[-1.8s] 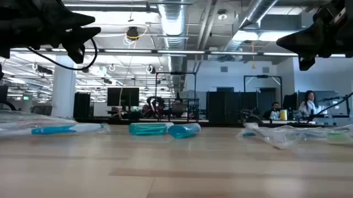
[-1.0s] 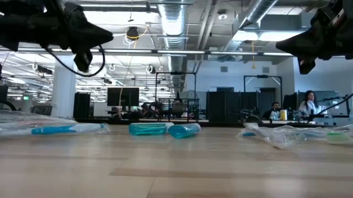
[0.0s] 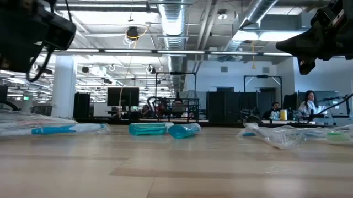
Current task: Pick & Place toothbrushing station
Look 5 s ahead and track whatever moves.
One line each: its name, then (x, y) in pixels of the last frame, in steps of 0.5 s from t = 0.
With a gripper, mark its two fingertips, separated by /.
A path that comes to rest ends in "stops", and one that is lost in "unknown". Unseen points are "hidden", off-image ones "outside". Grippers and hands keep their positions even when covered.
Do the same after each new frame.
green toothbrush in clear wrapper: (19, 118) (19, 118) (19, 118) (19, 118) (19, 118) (19, 116) (33, 80) (86, 31) (143, 26) (162, 23) (167, 22)
robot's left gripper: (25, 73)/(25, 73) outside outside outside outside outside (10, 65)/(10, 65) outside (142, 2)/(142, 2) outside outside
robot's right gripper: (276, 47)/(276, 47) (276, 48)/(276, 48) (276, 47)/(276, 47) (276, 47)/(276, 47) (276, 47)/(276, 47) (276, 47)/(276, 47) (276, 46)/(276, 46) (279, 30)/(279, 30) (268, 17)/(268, 17) (224, 31)/(224, 31) (195, 22)/(195, 22)

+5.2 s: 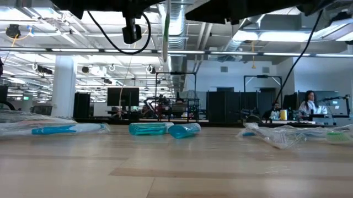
green toothbrush in clear wrapper: (167, 21) (167, 20) (165, 21) (162, 22) (160, 23) (170, 31) (180, 39) (189, 46) (194, 53) (200, 60) (201, 65)
robot's left gripper: outside outside outside outside outside outside (149, 16)/(149, 13) (147, 21)/(146, 18) (147, 17)/(146, 14) (150, 19)/(150, 17) (154, 21)/(154, 19)
robot's right gripper: (185, 17)/(186, 17) (178, 3)/(181, 4) (166, 11)/(170, 11) (163, 2)/(166, 2) (164, 1)/(165, 1) (165, 5)/(165, 5) (181, 18)/(181, 18) (188, 40)/(188, 40) (196, 53)/(196, 53) (202, 57)/(202, 57) (203, 56)/(203, 56)

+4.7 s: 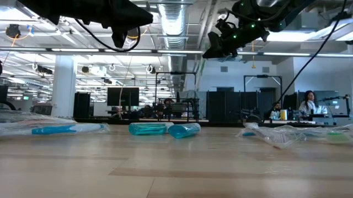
green toothbrush in clear wrapper: (202, 63) (200, 67) (197, 72) (195, 76) (195, 81) (193, 89) (193, 92) (193, 93) (192, 93) (191, 97) (190, 98)
robot's right gripper: (203, 57)/(203, 57) (198, 59)/(198, 59) (195, 62)/(195, 62) (194, 73)/(194, 73) (193, 76)/(193, 76) (192, 83)/(192, 83) (191, 87)/(191, 87) (191, 87)/(192, 87) (190, 87)/(191, 88) (192, 89)/(194, 90) (194, 89)/(198, 91)

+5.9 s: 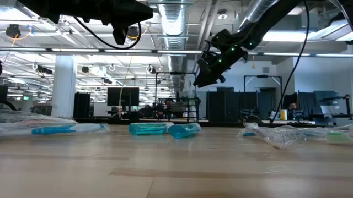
purple toothbrush in clear wrapper: (295, 130) (295, 130) (295, 130) (295, 130) (295, 130) (295, 130) (295, 130) (295, 130) (295, 130) (293, 129) (277, 105)
robot's left gripper: (152, 15)/(152, 13) (152, 16)/(152, 14) (152, 17)/(152, 15) (151, 21)/(151, 19) (148, 29)/(148, 27) (148, 29)/(148, 27) (149, 27)/(148, 25) (147, 23)/(147, 21) stops
robot's right gripper: (193, 85)/(197, 86) (199, 85)/(202, 87) (219, 87)/(222, 89) (239, 88)/(240, 92) (266, 101)/(267, 103) (288, 108)/(288, 109) (304, 125)/(307, 124) (297, 126)/(300, 125) (306, 134)/(308, 133) (311, 133)/(311, 133) (300, 103)/(300, 103)

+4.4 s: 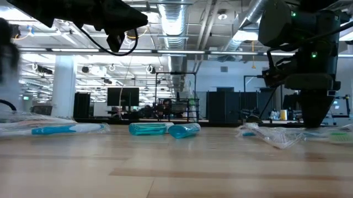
purple toothbrush in clear wrapper: (294, 130) (281, 112) (259, 77) (231, 53) (210, 40) (200, 32) (188, 29) (180, 26) (175, 26) (171, 26) (169, 29)
robot's left gripper: (147, 22)/(146, 20) (147, 22)/(147, 20) (148, 20)/(147, 18) (153, 6)/(153, 4) (169, 29)/(169, 26) (180, 27)/(180, 24) (188, 25)/(187, 13) (188, 27)/(187, 12) (187, 25)/(186, 10) (187, 22)/(186, 14) (187, 21)/(187, 19)
robot's right gripper: (310, 134)/(311, 134) (304, 112)/(304, 112) (281, 71)/(281, 71) (256, 54)/(256, 54) (232, 35)/(232, 35) (217, 24)/(217, 24) (212, 21)/(212, 21) (204, 15)/(204, 15) (196, 13)/(196, 13) stops

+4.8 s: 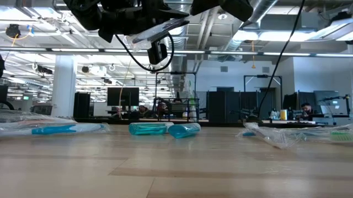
purple toothbrush in clear wrapper: (168, 26) (171, 32) (174, 38) (176, 44) (174, 47) (170, 51) (164, 56) (163, 60) (167, 69) (165, 72) (169, 78)
robot's left gripper: (186, 20)/(186, 18) (188, 22)/(188, 21) (190, 31)/(190, 29) (192, 37)/(192, 35) (187, 39)/(187, 38) (177, 45)/(177, 44) (167, 47)/(168, 47) (166, 56)/(166, 55) (170, 64)/(170, 63) (167, 62)/(168, 62) (171, 72)/(171, 72)
robot's right gripper: (192, 14)/(192, 14) (200, 13)/(199, 9) outside (228, 15)/(228, 10) (237, 39)/(238, 34) (240, 66)/(242, 61) (234, 80)/(236, 74) (233, 82)/(234, 76) stops

